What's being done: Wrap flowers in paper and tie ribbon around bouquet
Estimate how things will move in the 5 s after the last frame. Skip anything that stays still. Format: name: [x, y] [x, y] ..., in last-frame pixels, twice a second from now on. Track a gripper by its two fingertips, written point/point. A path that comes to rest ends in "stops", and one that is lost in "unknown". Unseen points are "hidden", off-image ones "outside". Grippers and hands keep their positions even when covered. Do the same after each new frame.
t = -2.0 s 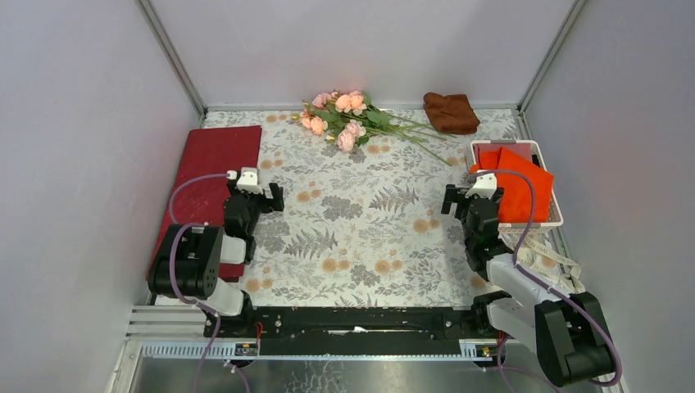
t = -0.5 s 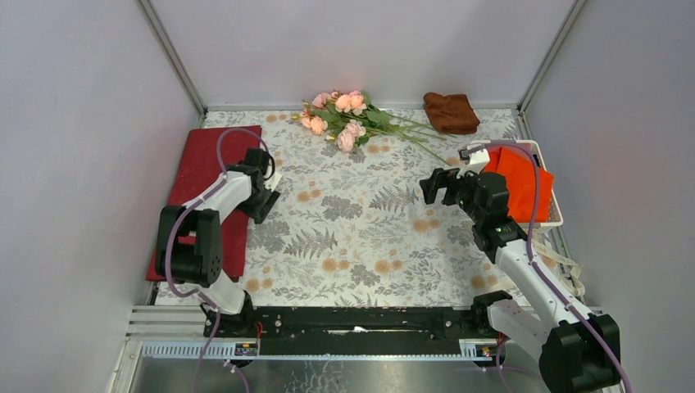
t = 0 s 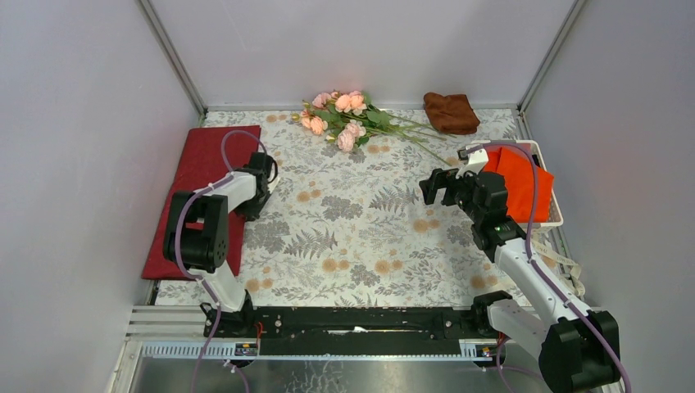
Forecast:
maroon wrapping paper: [206, 201] [204, 201] [282, 165] [288, 183] [290, 199] [287, 205] [283, 211] [274, 205] [273, 213] [286, 215] [286, 218]
robot's left gripper: [239, 215]/[244, 218] [231, 211]/[231, 211] [319, 166]/[319, 166] [259, 165]/[259, 165] [210, 205]/[210, 205] [216, 224]/[216, 224] [211, 221]/[211, 221] [182, 184]/[182, 184] [198, 199]/[198, 199] [201, 199]/[206, 201] [185, 175]/[210, 182]
robot's right gripper: [421, 182]/[448, 176] [421, 182]/[448, 177] [393, 189]/[411, 187] [367, 178]/[384, 178] [353, 182]/[375, 184] [339, 173]/[359, 172] [330, 187]/[330, 187] [342, 167]/[342, 167] [348, 195]/[362, 192] [413, 137]/[430, 132] [419, 150]/[419, 150]

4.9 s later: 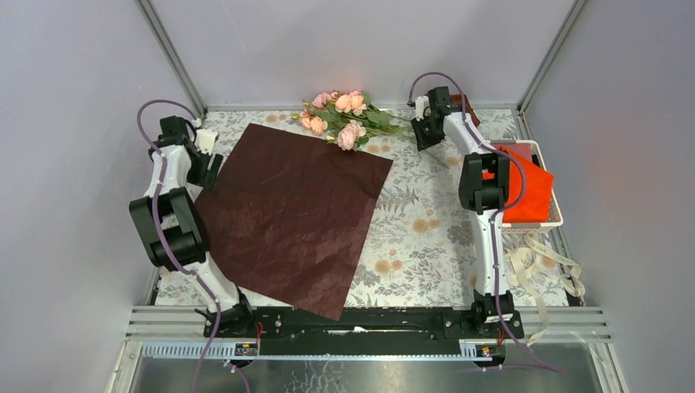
peach double-bloom rose stem: [384, 116] [387, 113] [326, 104] [292, 106] [273, 134] [272, 165] [273, 185] stops
peach single-bloom rose stem: [350, 124] [350, 124] [350, 124] [350, 124] [350, 124] [350, 124] [345, 118] [333, 102] [322, 86] [287, 98] [258, 124]
robot's left gripper: [184, 180]/[209, 187] [214, 170]/[238, 180] [256, 135]/[279, 143] [294, 139]/[313, 138] [294, 148]/[294, 148] [271, 190]/[291, 178] [259, 175]/[283, 167] [256, 171]/[281, 166] [255, 150]/[280, 150] [282, 123]/[301, 124] [297, 138]/[297, 138]
robot's right gripper: [419, 149]/[422, 148] [419, 146]/[419, 146] [375, 123]/[375, 123] [307, 169]/[307, 169] [325, 159]/[332, 153] [393, 128]/[405, 121] [394, 141]/[406, 131] [399, 139]/[399, 139] [397, 121]/[397, 121] [307, 163]/[307, 163] [294, 179]/[296, 177]

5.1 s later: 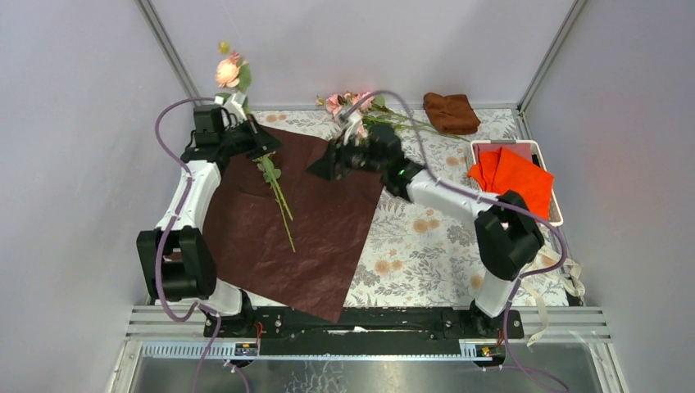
peach single-bloom rose stem: [255, 128] [256, 185] [261, 187] [265, 189] [265, 189] [265, 189] [265, 193] [265, 193] [265, 193] [266, 193] [271, 193]
pink double-bloom rose stem: [391, 116] [391, 116] [391, 116] [391, 116] [397, 110] [404, 103] [375, 54] [291, 102] [288, 103] [257, 154] [266, 163]
robot's left gripper: [283, 143]/[283, 143] [268, 195]/[282, 186] [246, 195]/[271, 191] [242, 189]/[268, 186] [242, 191]/[268, 188] [241, 180]/[267, 178] [286, 148]/[308, 160] [316, 159]/[330, 165] [319, 154]/[319, 154] [280, 196]/[280, 196] [281, 207]/[281, 207]
robot's right gripper: [309, 167]/[319, 160] [401, 104]/[413, 99] [408, 123]/[418, 119] [411, 111]/[419, 106] [416, 121]/[421, 118] [422, 115]/[422, 115] [367, 75]/[367, 75] [303, 126]/[303, 126] [301, 125]/[307, 123] [386, 111]/[408, 103] [406, 144]/[412, 141]

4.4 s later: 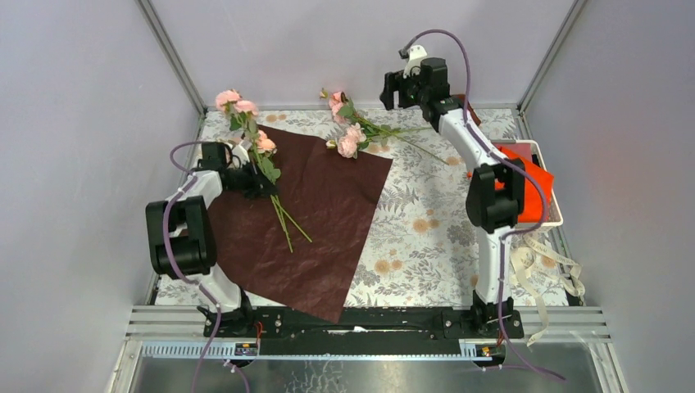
pink double-bloom rose stem: [255, 153] [265, 162] [275, 170] [288, 172] [302, 173] stops
pink single-bloom rose stem: [378, 127] [386, 128] [394, 128] [371, 130] [348, 132] [287, 149] [277, 131] [255, 162] [255, 178] [277, 180] [289, 183]
pale pink rose stem: [378, 136] [381, 135] [383, 135] [361, 158] [338, 181] [338, 179] [338, 179] [338, 179] [338, 174] [338, 141] [330, 146]
robot's left gripper: [279, 190]/[279, 190] [281, 207]/[281, 207] [291, 208]/[291, 208] [278, 205]/[296, 204] [271, 175]/[290, 180] [289, 157]/[306, 155] [295, 154]/[295, 154] [261, 181]/[261, 181] [264, 193]/[264, 193] [283, 186]/[283, 186] [283, 184]/[295, 180]
robot's right gripper: [380, 99]/[400, 92] [401, 146]/[417, 138] [418, 144]/[418, 144] [404, 112]/[404, 112] [366, 151]/[366, 151] [310, 169]/[310, 169] [301, 185]/[307, 178] [340, 168]/[346, 147] [354, 180]/[354, 177] [362, 152]/[363, 151] [321, 154]/[322, 155]

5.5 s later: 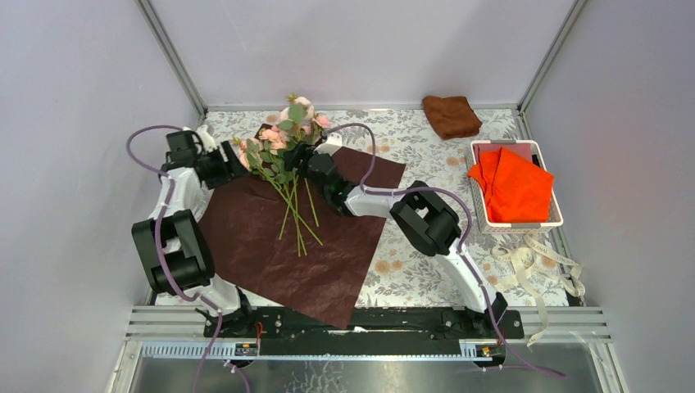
maroon wrapping paper: [295, 223] [295, 223] [295, 223] [317, 220] [344, 216] [360, 214] [358, 216] [362, 214] stops
peach double-bloom rose stem: [286, 187] [286, 187] [286, 187] [307, 182] [334, 177] [351, 174] [351, 174] [351, 174] [354, 179] stops
peach single-bloom rose stem: [275, 190] [275, 190] [275, 190] [296, 186] [324, 180] [341, 177] [341, 177] [341, 178] [342, 181] stops
pink double-bloom rose stem: [302, 173] [302, 173] [302, 173] [324, 169] [352, 165] [369, 162] [369, 162] [369, 162] [371, 167] stops
pink single-bloom rose stem: [290, 183] [290, 183] [290, 183] [312, 180] [341, 176] [358, 174] [358, 174] [358, 174] [359, 177] stops
pale pink rose stem: [307, 156] [310, 157] [312, 158] [337, 157] [368, 155] [388, 154] [388, 154] [386, 154] [378, 156] [372, 158] [372, 160]
robot's left gripper: [230, 178]/[248, 171] [191, 224]/[220, 222] [181, 245]/[210, 248] [201, 234]/[225, 239] [252, 197]/[271, 209] [283, 195]/[298, 208] [322, 203]/[324, 206] [331, 202]/[334, 205] [341, 207]/[343, 211] [358, 223]/[359, 228] [336, 220]/[339, 241]
robot's right gripper: [285, 152]/[306, 155] [359, 157]/[386, 150] [387, 174]/[410, 171] [374, 178]/[376, 178] [422, 181]/[422, 181] [441, 156]/[454, 158] [405, 170]/[426, 171] [435, 146]/[444, 146] [386, 177]/[386, 177] [371, 189]/[372, 190] [379, 202]/[391, 191]

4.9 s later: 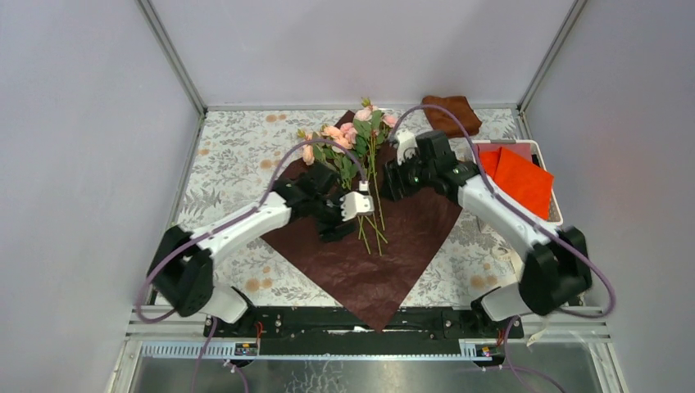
maroon wrapping paper: [366, 214] [366, 214] [366, 214] [367, 210] [364, 207] [364, 206] [364, 206] [364, 205] stops
robot's left gripper: [339, 220]/[342, 240] [318, 225]/[323, 250] [317, 231]/[322, 256] [318, 234]/[321, 259] [343, 250]/[336, 280] [359, 251]/[355, 273] [360, 258]/[357, 278] [360, 263]/[360, 263] [353, 245]/[353, 245] stops
robot's right gripper: [379, 196]/[392, 187] [402, 317]/[387, 293] [393, 313]/[380, 296] [383, 301]/[383, 301] [374, 274]/[374, 274] [381, 275]/[381, 275] [380, 267]/[380, 267] [381, 269]/[380, 257] [387, 197]/[394, 195] [374, 210]/[378, 210] [367, 215]/[381, 211]

